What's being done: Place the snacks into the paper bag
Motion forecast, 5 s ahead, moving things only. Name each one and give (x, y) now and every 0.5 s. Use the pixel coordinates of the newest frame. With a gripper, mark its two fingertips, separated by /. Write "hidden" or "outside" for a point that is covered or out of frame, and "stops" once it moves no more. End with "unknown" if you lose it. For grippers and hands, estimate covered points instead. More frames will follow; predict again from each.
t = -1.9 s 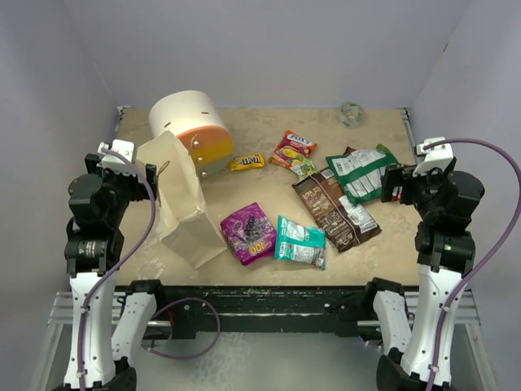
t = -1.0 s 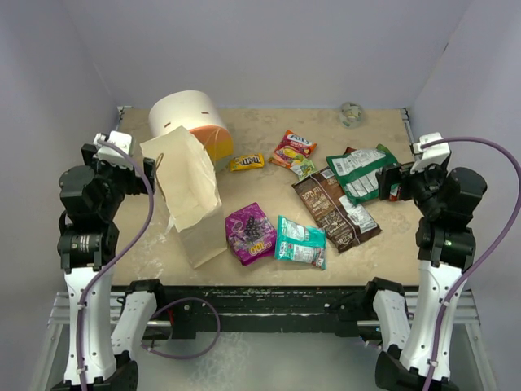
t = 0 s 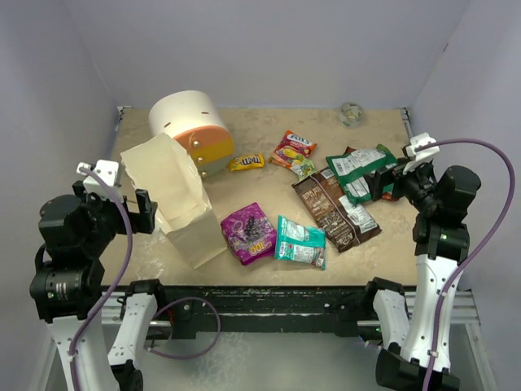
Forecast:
robot's left gripper: (119, 196)/(156, 201) (139, 190)/(157, 190) (140, 173)/(142, 173) (141, 161)/(141, 161) (148, 167)/(149, 167) (142, 177)/(157, 177) (129, 168)/(157, 170) (133, 171)/(159, 172) (136, 169)/(162, 171) (147, 162)/(163, 162) (168, 143)/(168, 143)
robot's right gripper: (365, 172)/(397, 159) (361, 178)/(391, 165) (358, 174)/(386, 161) (356, 172)/(383, 158) (331, 181)/(353, 162) (327, 185)/(347, 170) (327, 190)/(346, 175) (248, 149)/(261, 125) (212, 146)/(223, 123) (201, 130)/(216, 109) (222, 117)/(238, 94)

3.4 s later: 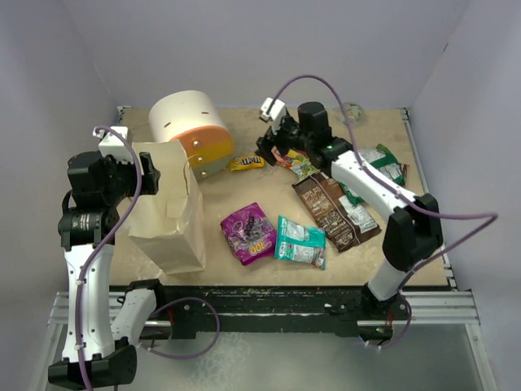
paper bag: (168, 207) (170, 203) (171, 199) (173, 195) (175, 192) (177, 188) (179, 184) (180, 180) (182, 176) (184, 173) (185, 170)
white and orange cylindrical container: (191, 134) (190, 132) (188, 130) (187, 129) (185, 127) (184, 126) (182, 124) (180, 123) (179, 121) stops
robot's left gripper: (132, 171)/(159, 172) (136, 169)/(162, 171) (143, 164)/(163, 165) (164, 147)/(164, 147) (193, 129)/(193, 129) (194, 123)/(194, 123) (182, 123)/(195, 128) (163, 106)/(193, 118) (151, 105)/(184, 119) (150, 109)/(183, 124) (150, 112)/(183, 128)
robot's right gripper: (257, 152)/(271, 129) (214, 144)/(225, 121) (202, 132)/(216, 111) (215, 123)/(231, 101) (270, 114)/(290, 91) (311, 154)/(333, 135) (343, 198)/(364, 181) (342, 203)/(357, 190) (353, 193)/(362, 185) (352, 199)/(361, 190) (360, 198)/(368, 191)

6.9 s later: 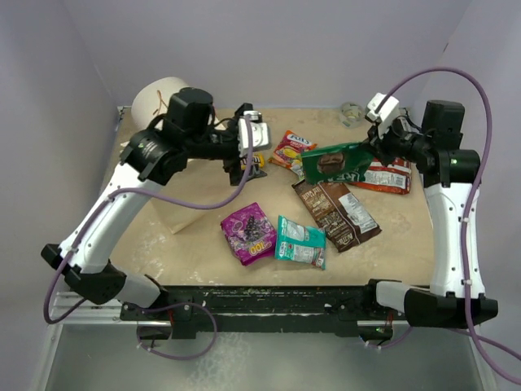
dark green chip bag: (336, 163) (321, 178) (316, 182) (307, 172) (287, 149) (242, 106) (204, 87) (184, 109) (185, 125) (184, 150) (184, 158)
robot's left gripper: (263, 136)/(267, 173) (302, 153)/(303, 188) (307, 174)/(308, 180) (301, 178)/(301, 178) (275, 114)/(275, 114) (221, 45)/(221, 45) (172, 51)/(172, 51) (158, 72)/(158, 72) (165, 98)/(165, 98) (174, 134)/(174, 134) (181, 152)/(181, 152)
robot's right gripper: (361, 144)/(362, 144) (340, 157)/(340, 156) (337, 162)/(337, 161) (332, 175)/(347, 153) (344, 184)/(367, 155) (344, 184)/(366, 155) (343, 184)/(365, 156) (343, 186)/(365, 158) (343, 187)/(365, 160) (346, 190)/(367, 168) (346, 201)/(365, 184)

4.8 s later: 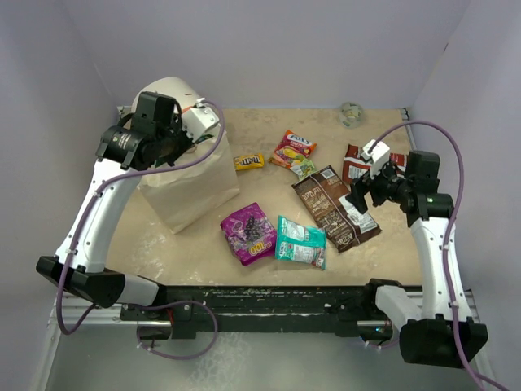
dark green chip bag: (183, 157) (186, 160) (186, 153) (185, 160) (184, 166) (185, 172) stops
brown chip bag: (336, 209) (336, 209) (336, 209) (336, 209) (336, 209) (336, 209) (336, 209) (336, 208) (340, 201) (344, 193) (340, 173)
robot's left gripper: (178, 149)/(178, 149) (186, 153)/(186, 153) (177, 137)/(177, 137) (167, 135)/(167, 135) (179, 159)/(179, 159) (186, 168)/(186, 168) (179, 159)/(186, 171) (143, 116)/(169, 145) (156, 110)/(183, 139) (161, 94)/(189, 124) (196, 84)/(216, 112)
robot's right gripper: (346, 197)/(366, 178) (345, 203)/(364, 185) (345, 202)/(364, 184) (344, 203)/(362, 186) (344, 204)/(362, 187) (345, 202)/(364, 186) (342, 201)/(359, 185) (334, 205)/(348, 191) (340, 195)/(342, 192) (346, 179)/(346, 178) (344, 161)/(344, 161)

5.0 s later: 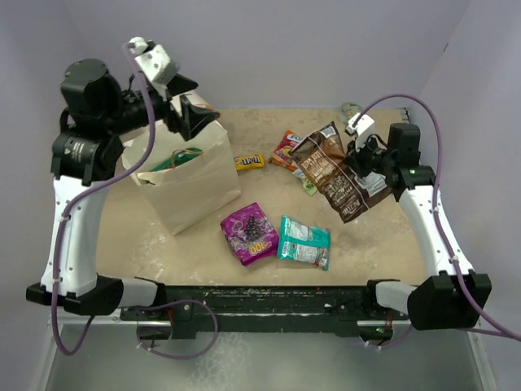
brown chip bag: (339, 172) (332, 152) (334, 154) (333, 158) (280, 150) (281, 126) (215, 80) (188, 68) (170, 62) (160, 72) (152, 87)
robot's left gripper: (200, 84)/(220, 112) (267, 102)/(282, 119) (289, 120)/(297, 125) (298, 126)/(298, 126) (294, 128)/(294, 128) (268, 94)/(268, 94) (217, 27)/(217, 27) outside (158, 1)/(158, 1) (140, 24)/(140, 24) (135, 38)/(135, 38)
robot's right gripper: (343, 160)/(344, 159) (341, 139)/(342, 138) (342, 139)/(343, 138) (342, 141)/(343, 141) (333, 162)/(346, 147) (335, 177)/(349, 161) (335, 178)/(349, 162) (334, 181)/(348, 165) (334, 181)/(348, 165) stops

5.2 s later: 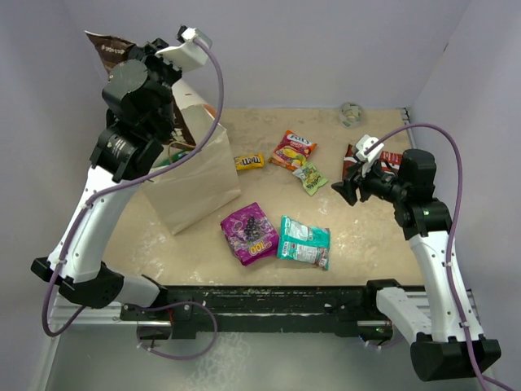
brown chip bag: (149, 94) (163, 109) (177, 124) (187, 136) (181, 131) (183, 144) (185, 165) (186, 171) stops
robot's left gripper: (136, 46)/(136, 46) (146, 61)/(146, 61) (174, 80)/(174, 80) (181, 100)/(181, 100) (171, 93)/(171, 93) (177, 108)/(177, 108) (180, 146)/(180, 146) (176, 138)/(180, 150) (156, 108)/(176, 140) (149, 97)/(180, 127) (157, 103)/(187, 132)
robot's right gripper: (332, 184)/(346, 169) (332, 185)/(345, 169) (331, 185)/(345, 168) (331, 187)/(344, 170) (330, 189)/(343, 172) (330, 189)/(343, 172) (330, 189)/(343, 172) (332, 187)/(347, 171) (342, 179)/(364, 164) (339, 183)/(357, 169) (343, 179)/(352, 171)

